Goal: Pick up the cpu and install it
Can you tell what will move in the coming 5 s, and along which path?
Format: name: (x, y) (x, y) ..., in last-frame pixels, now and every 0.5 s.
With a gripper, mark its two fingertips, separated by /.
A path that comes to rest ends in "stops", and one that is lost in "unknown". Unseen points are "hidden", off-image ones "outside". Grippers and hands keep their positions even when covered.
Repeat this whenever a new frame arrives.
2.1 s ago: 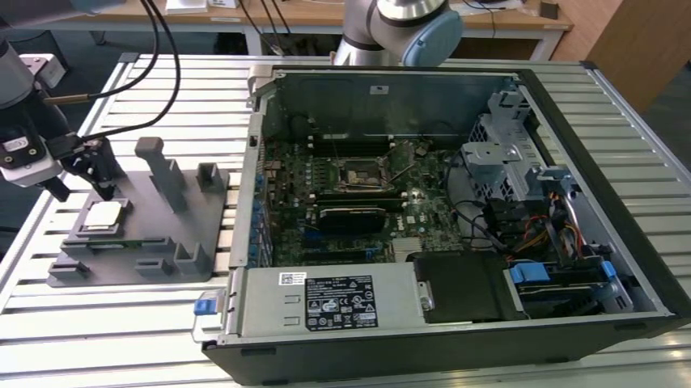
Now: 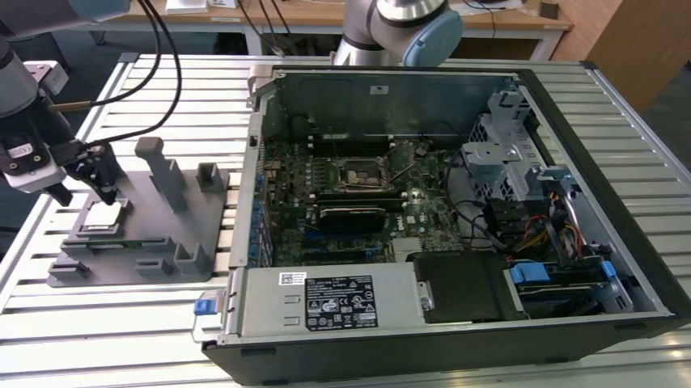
gripper: (118, 209)/(80, 211) (121, 212)/(83, 214) (123, 215)/(86, 217) (124, 217)/(88, 218) (125, 218)/(89, 220) (126, 220)/(89, 222) (129, 220)/(88, 222) (129, 220)/(88, 222) (130, 221)/(90, 223) (128, 222)/(93, 224) (125, 223)/(97, 224)

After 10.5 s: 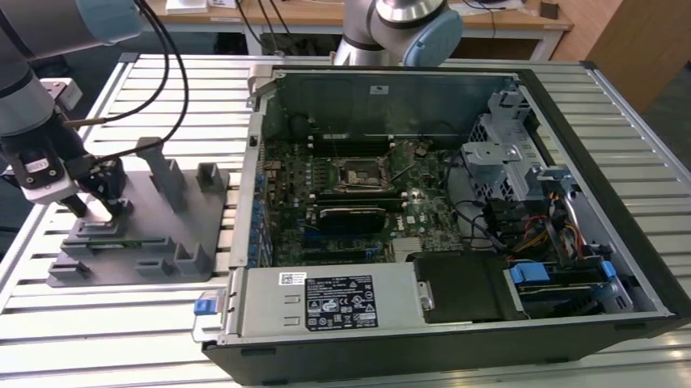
square silver CPU: (99, 210) (97, 208) (95, 206) (93, 204) (91, 202) (88, 199) (86, 197) (82, 194) (79, 190) (75, 187) (72, 184)
gripper: (123, 219)/(94, 221) (122, 218)/(92, 219) (120, 216)/(91, 218) (119, 215)/(90, 216) (117, 212)/(87, 214) (115, 210)/(85, 211) (113, 207)/(82, 208) (110, 204)/(79, 205) (108, 200)/(76, 201) (105, 196)/(73, 198) (102, 193)/(70, 194)

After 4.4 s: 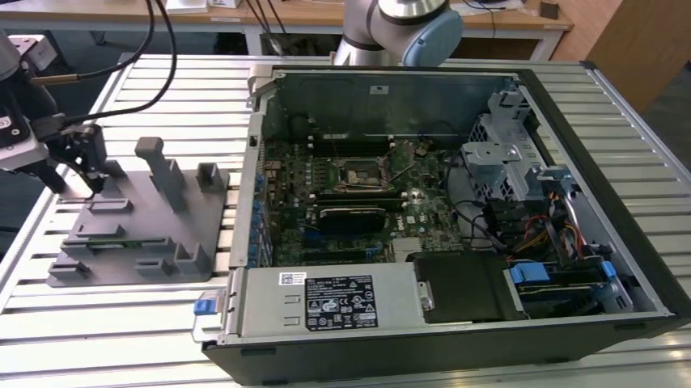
square silver CPU: (76, 188) (72, 184) (70, 181) (67, 178) (63, 173) (58, 168) (52, 160) (45, 150) (37, 140) (30, 130) (22, 120)
gripper: (105, 197)/(74, 198) (103, 194)/(71, 195) (100, 191)/(68, 192) (98, 187)/(65, 189) (95, 183)/(62, 184) (91, 178)/(58, 179) (86, 170)/(52, 172) (81, 162)/(45, 163) (75, 152)/(39, 153) (68, 142)/(31, 143) (62, 132)/(24, 133)

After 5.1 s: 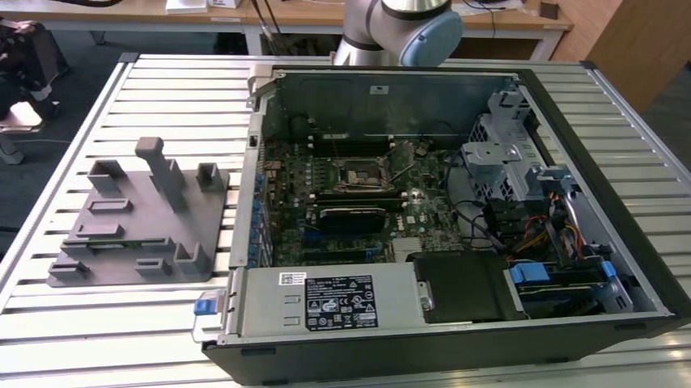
square silver CPU: (21, 117) (16, 111) (11, 104) (9, 100) (10, 100) (16, 100) (25, 100) (38, 100) (51, 100) (64, 100) (78, 100)
gripper: (61, 131)/(22, 132) (56, 124)/(17, 125) (51, 117)/(12, 118) (51, 116)/(11, 117) (51, 116)/(11, 117) (57, 116)/(18, 117) (68, 115)/(28, 117) (80, 115)/(41, 116) (93, 115)/(53, 116) (104, 115)/(65, 116) (117, 115)/(78, 116)

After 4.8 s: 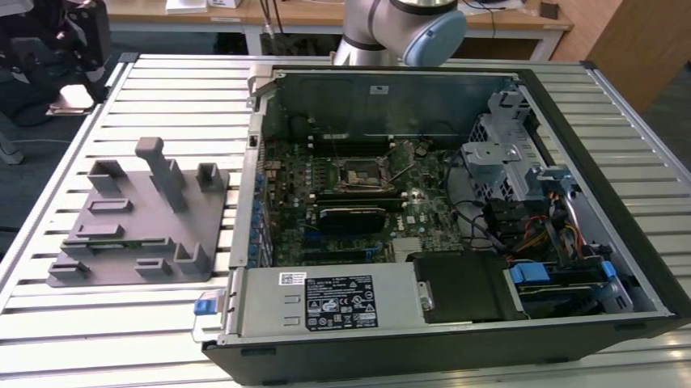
square silver CPU: (71, 100) (88, 100) (104, 100) (120, 100) (133, 100) (144, 100) (153, 99) (159, 99) (164, 99) (170, 99) (177, 98)
gripper: (111, 115)/(72, 116) (127, 115)/(88, 116) (140, 114)/(102, 115) (155, 114)/(116, 115) (167, 114)/(128, 115) (177, 114)/(139, 115) (183, 113)/(145, 115) (188, 113)/(150, 114) (193, 113)/(156, 114) (199, 113)/(161, 114) (206, 113)/(168, 114)

